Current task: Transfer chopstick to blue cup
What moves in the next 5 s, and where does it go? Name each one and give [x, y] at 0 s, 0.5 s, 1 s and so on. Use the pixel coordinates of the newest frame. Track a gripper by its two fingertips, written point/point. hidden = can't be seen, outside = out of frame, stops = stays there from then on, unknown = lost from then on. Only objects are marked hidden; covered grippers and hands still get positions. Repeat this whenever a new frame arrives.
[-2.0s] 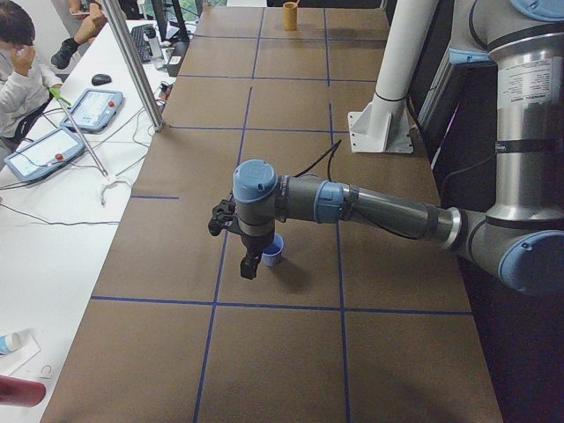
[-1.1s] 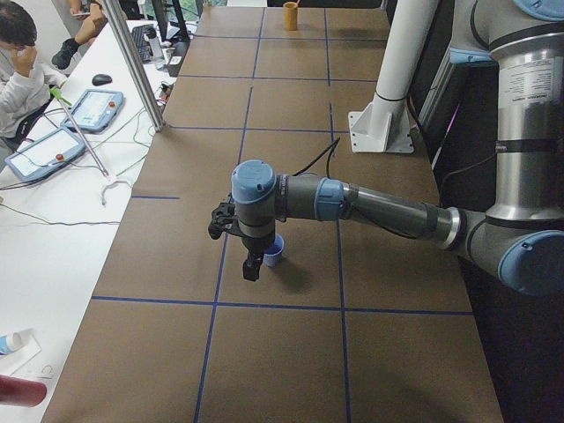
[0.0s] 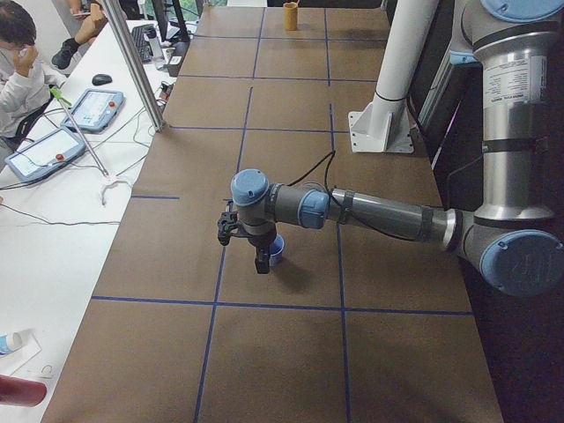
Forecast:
blue cup: [272, 250] [272, 250] [272, 250] [273, 227] [276, 178] [278, 128] [281, 121] stops
robot's left gripper: [267, 271]/[269, 243] [270, 272]/[273, 246] [271, 271]/[274, 248] [269, 255]/[269, 248] [263, 164]/[263, 162] [281, 128]/[281, 127] [284, 123]/[284, 122] [284, 121]/[284, 119] [284, 112]/[281, 96] [275, 104]/[271, 84] [268, 112]/[264, 91]
robot's right gripper: [293, 5]/outside [293, 7]/[289, 2] [293, 7]/[289, 3] [293, 8]/[289, 3] [293, 8]/[289, 3] [292, 8]/[288, 3] [292, 8]/[287, 3] [291, 8]/[287, 3] [291, 8]/[287, 3] [291, 4]/outside [300, 7]/outside

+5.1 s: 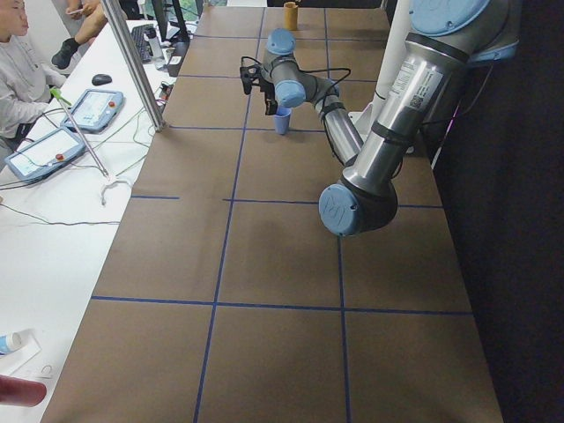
pink chopstick: [293, 12] [293, 12] [293, 12] [293, 12] hidden hidden [288, 9] [286, 6] [282, 5] [277, 8] hidden
robot's left gripper: [268, 114]/[263, 93] [268, 116]/[264, 95] [268, 117]/[263, 96] [268, 117]/[263, 96] [268, 117]/[263, 96] [268, 117]/[263, 96] [268, 118]/[263, 96] [268, 118]/[263, 98] [268, 119]/[262, 98] [267, 120]/[262, 99] [265, 128]/[259, 107]
robot's right gripper: [301, 7]/outside [301, 8]/[303, 2] [296, 4]/outside [299, 5]/outside [301, 6]/[303, 2] [302, 5]/[303, 4] outside outside outside outside [278, 20]/[279, 20]

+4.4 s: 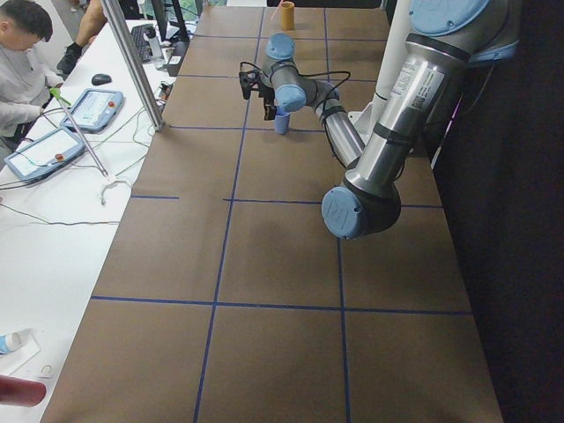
pink chopstick: [277, 8] hidden hidden hidden hidden hidden hidden hidden [286, 115] stops
robot's left gripper: [267, 119]/[262, 98] [265, 124]/[260, 103] [264, 134]/[257, 113] [263, 135]/[257, 115] [263, 135]/[257, 114] [263, 135]/[257, 115] [263, 142]/[258, 121] [255, 177]/[257, 156] [239, 219]/[249, 199] [238, 273]/[249, 245] [242, 290]/[251, 261]
robot's right gripper: outside [278, 13]/[279, 13] [280, 40]/[281, 40] [283, 63]/[284, 63] [288, 70]/[289, 69] [285, 76]/[291, 74] [265, 58]/[278, 57] [253, 40]/[260, 37] [255, 18]/[257, 11] [259, 3]/outside [265, 4]/outside

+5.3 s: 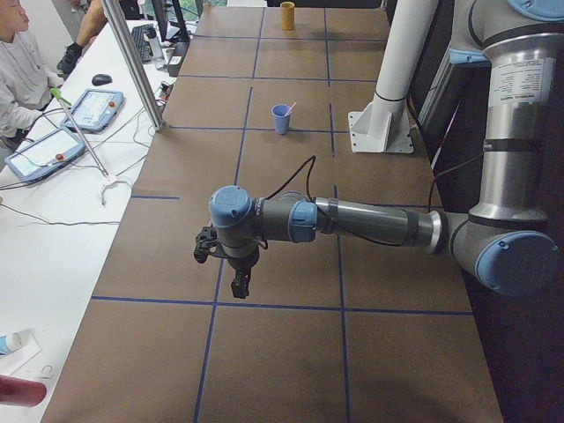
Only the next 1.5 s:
robot's left gripper: [246, 293]/[254, 263] [252, 294]/[257, 263] [254, 292]/[260, 261] [258, 296]/[263, 265]
robot's right gripper: [270, 3]/outside [283, 3]/outside [286, 5]/outside [287, 6]/outside

